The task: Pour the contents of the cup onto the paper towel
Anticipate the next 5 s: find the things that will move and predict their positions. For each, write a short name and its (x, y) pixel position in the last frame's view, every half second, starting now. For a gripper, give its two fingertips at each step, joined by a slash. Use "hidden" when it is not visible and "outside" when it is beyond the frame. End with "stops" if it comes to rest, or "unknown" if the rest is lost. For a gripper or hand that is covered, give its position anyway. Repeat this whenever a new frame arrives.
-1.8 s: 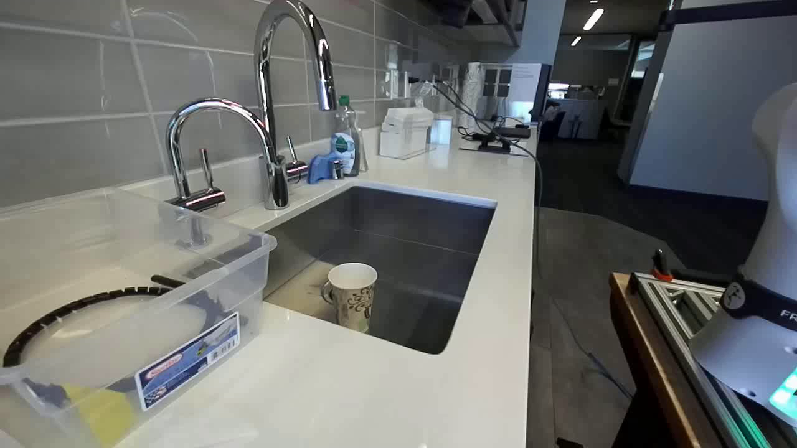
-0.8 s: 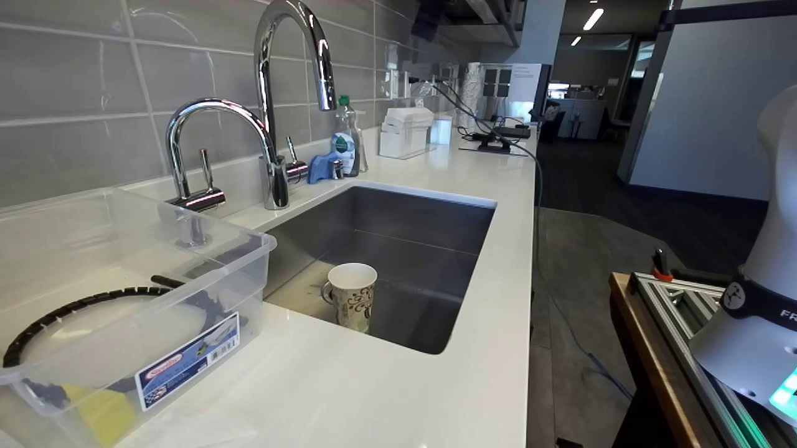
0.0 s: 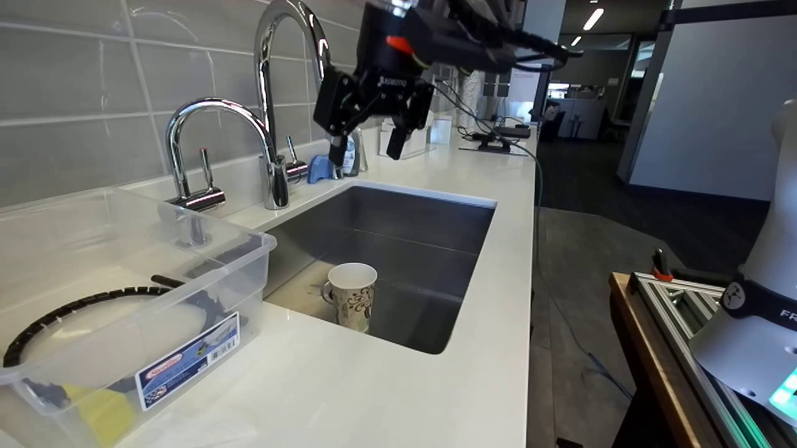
patterned paper cup: (354, 297) (354, 297) (354, 297) (354, 297) (354, 297) (354, 297) (354, 297) (352, 297) (351, 288) (360, 268) (367, 230)
gripper: (390, 157)/(338, 163) (410, 207)/(358, 212) (396, 243)/(344, 248) (388, 243)/(336, 247) (370, 269)/(320, 272) (359, 275)/(312, 281) (350, 285)/(314, 292) (335, 297)/(321, 300) (332, 282)/(329, 283) (339, 268)/(335, 269) (343, 219)/(339, 220)

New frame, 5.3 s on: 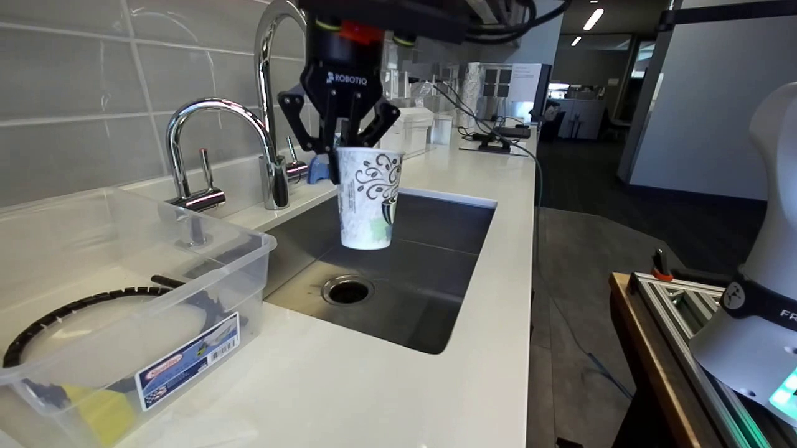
patterned paper cup: (369, 197) (358, 193) (321, 230) (245, 276) (148, 321) (44, 384) hidden hidden hidden hidden hidden
gripper: (340, 184)/(335, 184) (325, 171)/(319, 170) (266, 222)/(257, 220) (254, 222)/(245, 220) (112, 277)/(95, 274) outside outside outside stops

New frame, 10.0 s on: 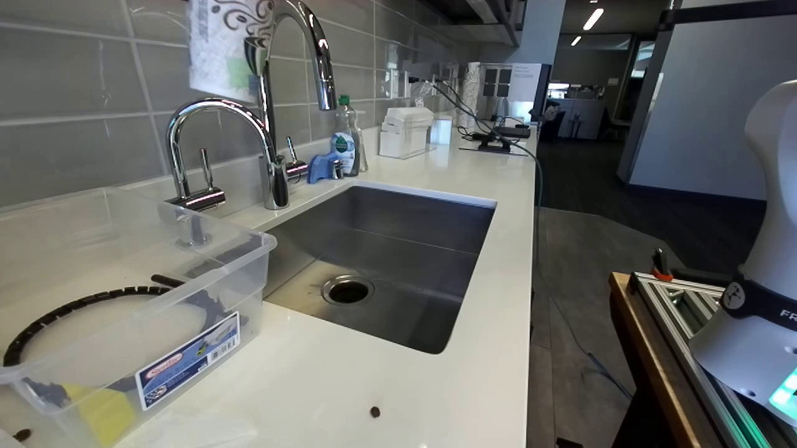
patterned paper cup: (232, 35) (305, 92) (330, 113) (343, 156) (355, 198) (367, 239) (370, 254) (366, 270) (351, 287) (338, 298) (335, 300)
gripper: (190, 3)/(183, 1) (282, 82)/(277, 81) (303, 101)/(299, 100) (339, 177)/(335, 177) (356, 216)/(353, 217) (351, 229)/(349, 230) (353, 236)/(351, 237) (352, 265)/(350, 267) (335, 291)/(333, 293) (326, 306)/(324, 308) (325, 306)/(323, 308)

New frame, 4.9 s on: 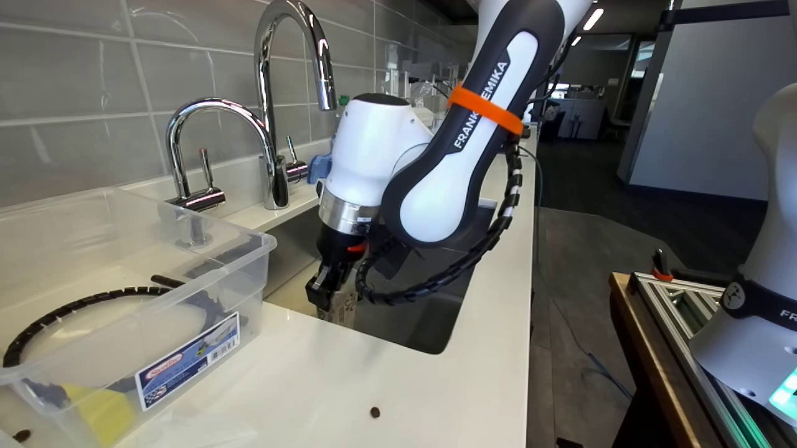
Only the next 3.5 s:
gripper: (326, 306)/(324, 308) (326, 303)/(322, 308) (330, 284)/(312, 305) (331, 245)/(297, 265) (402, 221)/(368, 240) (458, 156)/(430, 164) (449, 33)/(420, 15) outside

